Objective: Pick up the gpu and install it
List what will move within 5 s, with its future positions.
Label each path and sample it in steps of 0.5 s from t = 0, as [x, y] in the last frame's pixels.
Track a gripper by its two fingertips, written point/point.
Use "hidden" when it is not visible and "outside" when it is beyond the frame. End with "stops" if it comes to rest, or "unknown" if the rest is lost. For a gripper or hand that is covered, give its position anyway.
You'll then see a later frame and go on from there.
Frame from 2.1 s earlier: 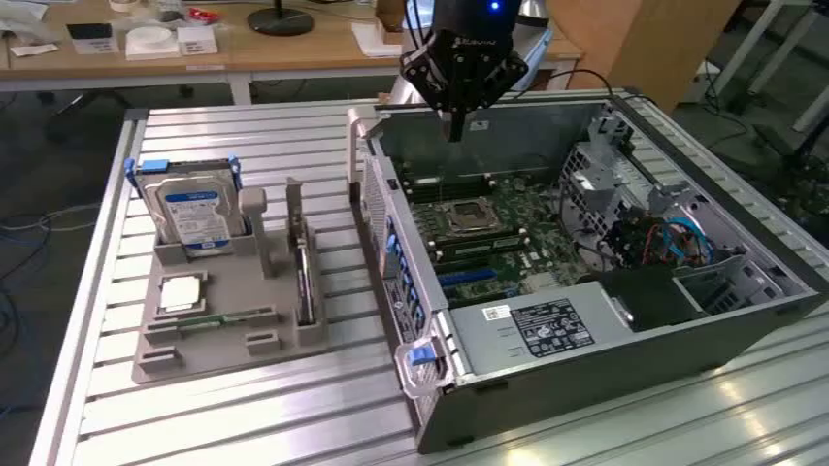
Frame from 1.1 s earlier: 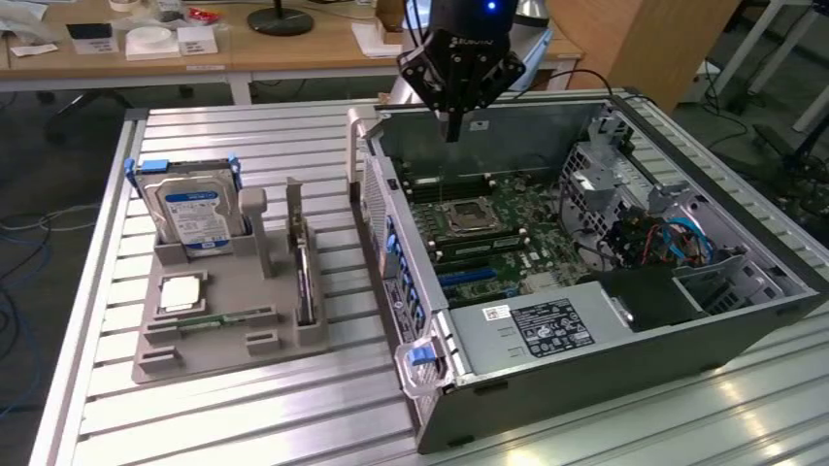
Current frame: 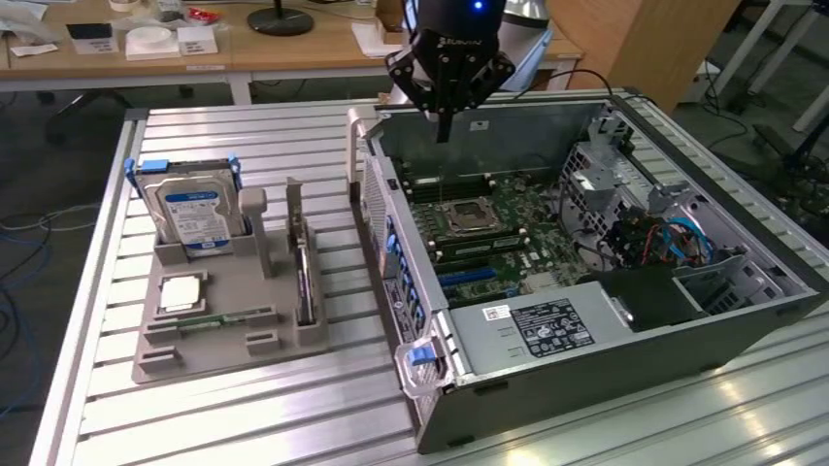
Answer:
black two-finger gripper: [439, 141]/[446, 141] [433, 141]/[439, 141] [427, 142]/[433, 142] [422, 142]/[429, 142] [417, 142]/[424, 142] [412, 143]/[418, 143] [405, 144]/[411, 144] [398, 145]/[404, 145] [390, 145]/[396, 145] [380, 146]/[386, 146] [370, 146]/[376, 146]

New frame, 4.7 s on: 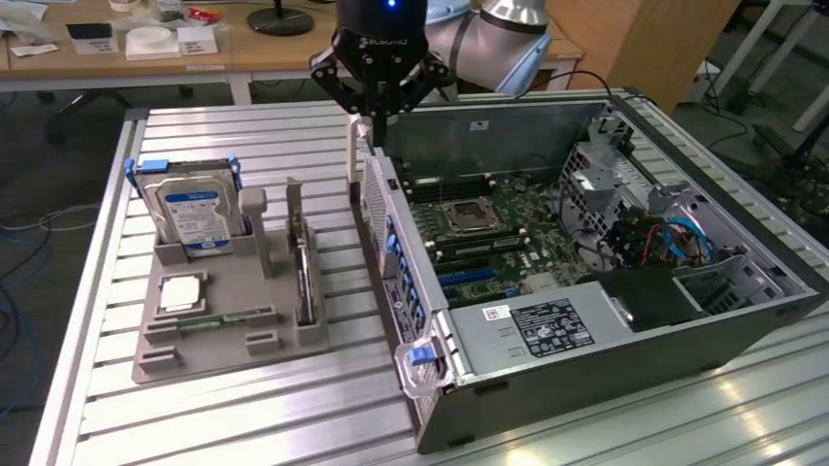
black two-finger gripper: [376, 146]/[382, 146] [366, 146]/[372, 146] [355, 147]/[361, 147] [341, 148]/[348, 148] [328, 149]/[335, 149] [316, 150]/[323, 149] [305, 151]/[312, 150] [295, 151]/[303, 150] [289, 151]/[297, 151] stops

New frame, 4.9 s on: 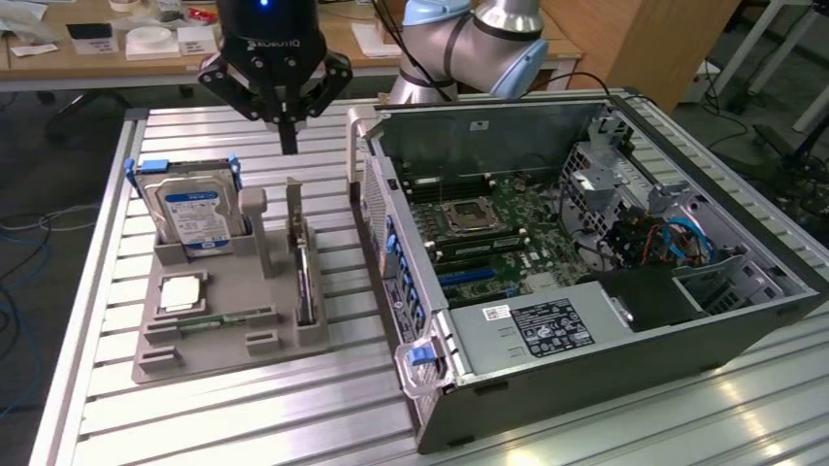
black two-finger gripper: [286, 153]/[294, 153] [286, 157]/[294, 156] [286, 161]/[294, 160] [286, 166]/[294, 164] [286, 171]/[294, 169] [286, 175]/[294, 174] [286, 179]/[294, 179] [286, 182]/[294, 182] stops

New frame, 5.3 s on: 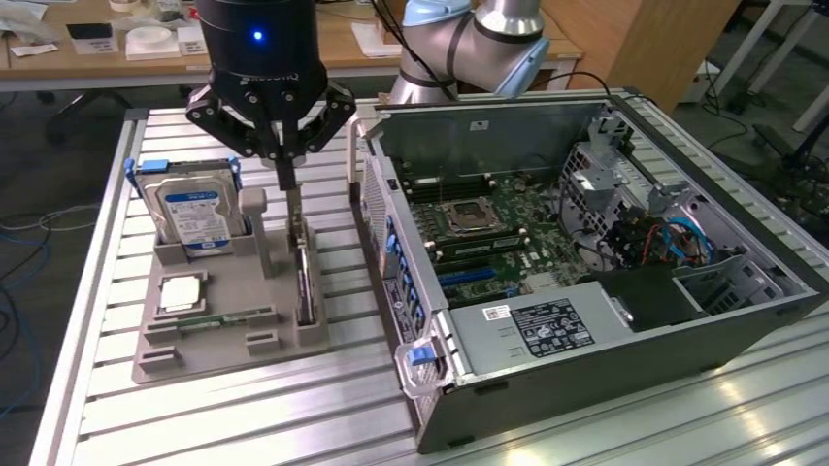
black two-finger gripper: [284, 189]/[291, 188] [284, 189]/[291, 188] [284, 189]/[291, 188] [283, 189]/[292, 188] [282, 189]/[293, 188] [271, 190]/[305, 187] [262, 190]/[313, 186] [262, 190]/[313, 186] [262, 193]/[314, 189] [263, 198]/[314, 193] [263, 202]/[314, 198]

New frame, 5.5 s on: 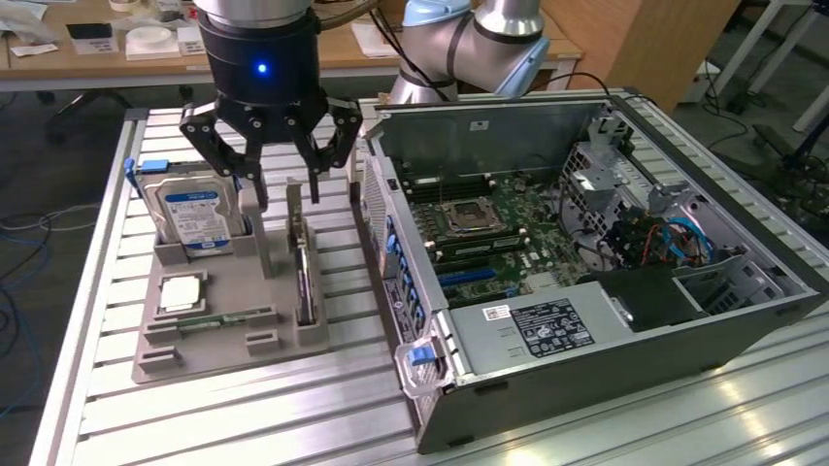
black two-finger gripper: [264, 207]/[315, 202] [264, 208]/[315, 203] [265, 212]/[315, 206] [266, 217]/[315, 212] [267, 223]/[316, 218] [268, 226]/[316, 220] [269, 229]/[316, 224] [270, 234]/[317, 228] [271, 239]/[317, 233] [271, 243]/[317, 237] [272, 248]/[318, 241]

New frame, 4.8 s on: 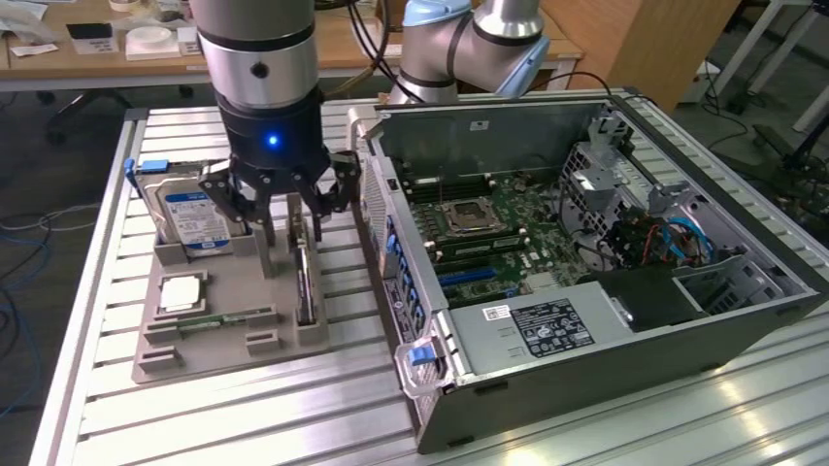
black two-finger gripper: [272, 246]/[317, 239] [273, 249]/[318, 243] [274, 251]/[319, 245] [274, 252]/[320, 246] [275, 255]/[320, 248] [276, 258]/[320, 251] [277, 261]/[320, 255] [277, 264]/[320, 258] [278, 266]/[320, 260] stops

